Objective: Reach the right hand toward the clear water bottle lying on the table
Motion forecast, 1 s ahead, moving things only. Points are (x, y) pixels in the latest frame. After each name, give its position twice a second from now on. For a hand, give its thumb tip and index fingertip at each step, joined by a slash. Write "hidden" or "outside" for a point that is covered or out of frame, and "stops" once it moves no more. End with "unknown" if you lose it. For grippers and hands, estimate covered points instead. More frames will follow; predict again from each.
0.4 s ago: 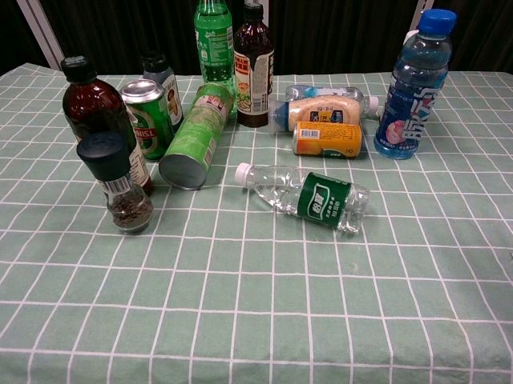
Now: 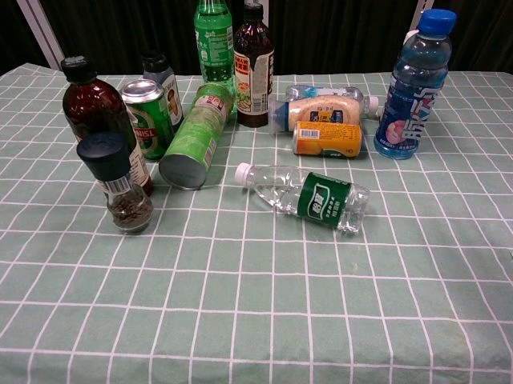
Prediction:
five-fingered robot hand: outside (400, 198)/(362, 102) (281, 227)/(252, 148)

